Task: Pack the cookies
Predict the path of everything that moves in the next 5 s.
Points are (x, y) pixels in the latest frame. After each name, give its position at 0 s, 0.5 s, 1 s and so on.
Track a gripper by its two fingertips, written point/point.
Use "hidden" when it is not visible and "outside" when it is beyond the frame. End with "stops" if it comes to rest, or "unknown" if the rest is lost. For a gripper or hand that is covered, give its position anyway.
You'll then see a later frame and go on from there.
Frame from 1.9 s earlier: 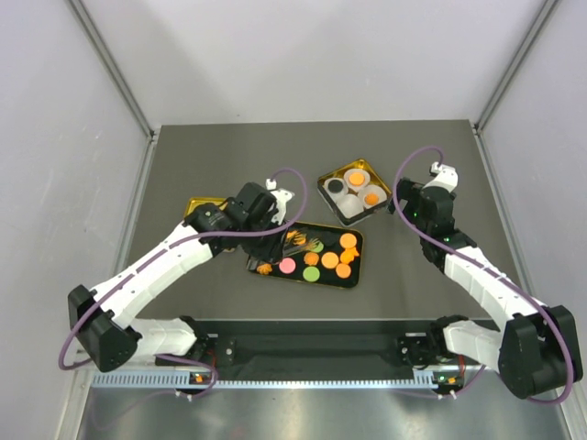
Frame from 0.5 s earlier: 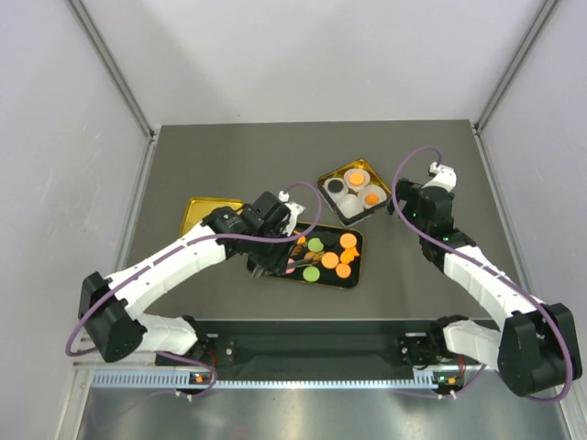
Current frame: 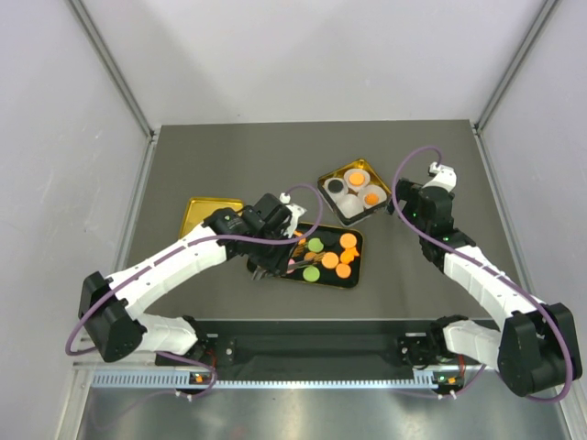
metal tongs: (286, 260) (287, 263) (286, 263) (287, 257) (306, 230) (332, 210) (335, 209) (335, 209) (334, 210) (328, 205) (308, 184)
round orange cookie: (311, 258) (311, 258) (309, 256) (311, 248) (329, 217) (350, 196) (354, 197) (353, 197) (351, 199) (352, 208) (352, 208)
robot's left gripper: (273, 266)/(285, 273) (273, 268)/(285, 275) (273, 269)/(282, 275) (274, 259)/(282, 265) (291, 232)/(300, 238) (323, 211)/(332, 216) (326, 211)/(335, 215) (323, 211)/(332, 216) (322, 212)/(333, 217) (322, 213)/(334, 219) (319, 206)/(332, 212)

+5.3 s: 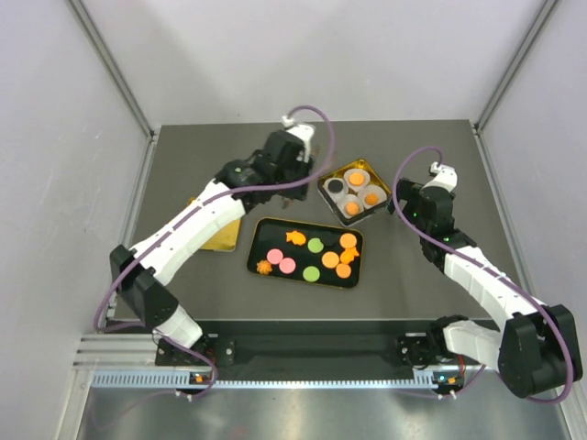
metal tongs: (298, 174) (250, 168) (257, 179) stops
printed tin lid with gold inside: (211, 224) (211, 224) (211, 224) (211, 224) (211, 224) (211, 224) (208, 221) (203, 216) (202, 210) (202, 209) (200, 205)
robot's left gripper: (292, 184)/(306, 188) (248, 188)/(259, 186) (248, 193)/(268, 189) (240, 176)/(260, 172) (188, 222)/(204, 213) (171, 233)/(185, 224) (174, 225)/(182, 220) (173, 225)/(177, 222) (174, 225)/(175, 224) (175, 226)/(175, 226) (171, 216)/(171, 216)
robot's right gripper: (391, 196)/(421, 205) (391, 195)/(421, 204) (391, 194)/(421, 203) (390, 194)/(420, 202) (387, 194)/(417, 202) (388, 193)/(418, 201) (388, 193)/(418, 201) (388, 193)/(418, 201) (387, 193)/(417, 201) (366, 198)/(393, 201) (304, 210)/(328, 203)

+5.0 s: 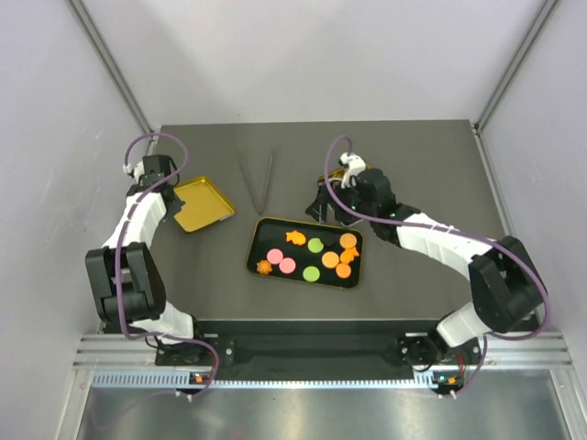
printed tin lid with gold inside: (200, 204) (208, 206) (222, 203) (248, 204) (271, 202) (286, 196) (301, 193) (313, 189) (314, 191) (316, 190) (319, 188)
robot's left gripper: (171, 216)/(171, 216) (175, 217)/(175, 217) (191, 217)/(191, 217) (221, 217)/(221, 217) (240, 209)/(240, 209) (243, 209)/(254, 205) (270, 198)/(291, 205) (302, 214)/(320, 235) (311, 219)/(322, 239) (308, 194)/(320, 210) (320, 202)/(321, 205)
robot's right gripper: (306, 210)/(331, 204) (284, 207)/(306, 199) (269, 198)/(290, 191) (264, 195)/(283, 192) (280, 197)/(292, 199) (297, 188)/(299, 189) (314, 185)/(316, 186) (327, 185)/(329, 186) stops

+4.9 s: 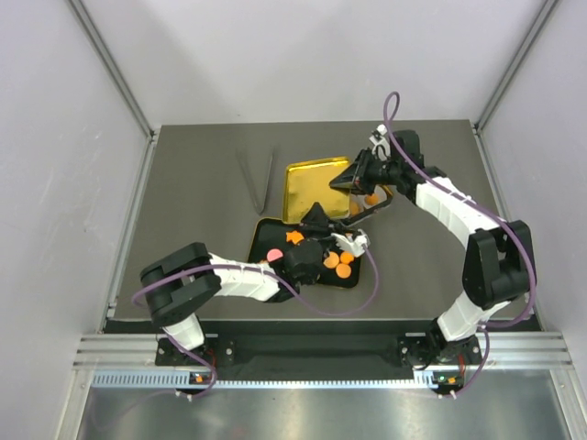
printed tin lid with gold inside: (317, 190) (324, 183) (330, 177) (321, 163) (314, 161) (333, 170) (346, 172) (354, 172) (358, 176) (359, 182) (359, 183)
robot's left gripper: (318, 203)/(320, 206) (327, 197)/(329, 200) (335, 188)/(338, 191) (335, 159)/(339, 161) (313, 160)/(314, 159) (326, 169)/(326, 167) (337, 171)/(337, 169) (347, 170)/(347, 168) (350, 175)/(350, 173) (349, 179)/(350, 176) (348, 183)/(349, 178)
robot's right gripper: (330, 185)/(332, 186) (328, 179)/(341, 190) (365, 147)/(382, 161) (400, 138)/(418, 155) (396, 151)/(415, 167) (393, 157)/(410, 170) (384, 154)/(402, 167) (374, 154)/(393, 166) (367, 161)/(386, 173) stops

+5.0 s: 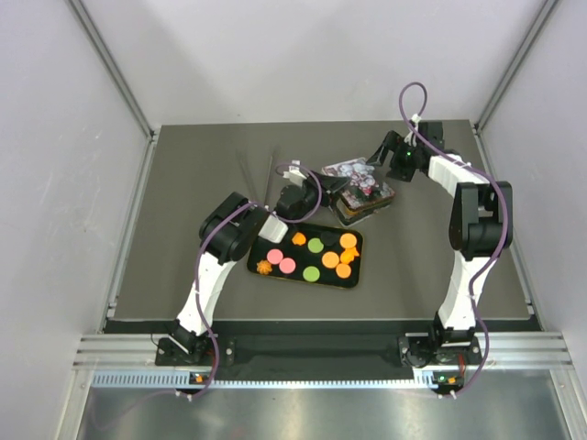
robot's left gripper: (348, 182)/(349, 178) (341, 187)/(342, 182) (334, 191)/(335, 186) (330, 194)/(331, 190) (327, 199)/(328, 192) (327, 201)/(328, 194) (329, 198)/(331, 191) (330, 196)/(335, 191) (330, 191)/(335, 188) (327, 193)/(338, 188) (328, 210)/(339, 202)
robot's right gripper: (366, 164)/(385, 174) (365, 164)/(384, 174) (363, 168)/(381, 178) (360, 170)/(379, 179) (358, 172)/(377, 180) (357, 175)/(377, 182) (356, 173)/(377, 179) (356, 172)/(379, 177) (357, 173)/(382, 179) (355, 176)/(379, 183) (357, 178)/(380, 186)

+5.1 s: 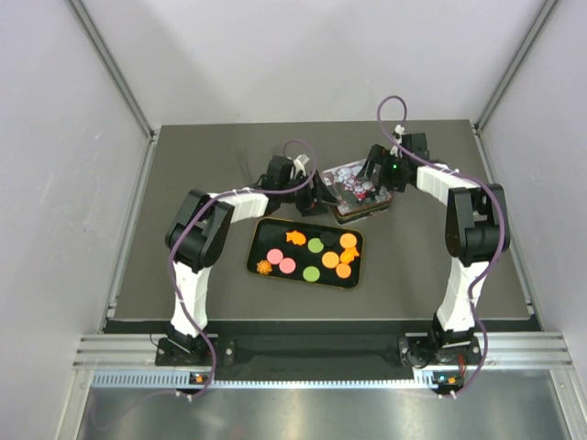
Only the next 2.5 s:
robot's left gripper: (328, 211)/(339, 203) (333, 215)/(344, 207) (336, 215)/(345, 211) (337, 213)/(345, 211) (330, 205)/(338, 202) (323, 190)/(336, 185)
robot's right gripper: (357, 178)/(380, 186) (356, 178)/(379, 186) (356, 178)/(379, 186) (358, 177)/(380, 185) (365, 182)/(384, 193) (372, 169)/(393, 181)

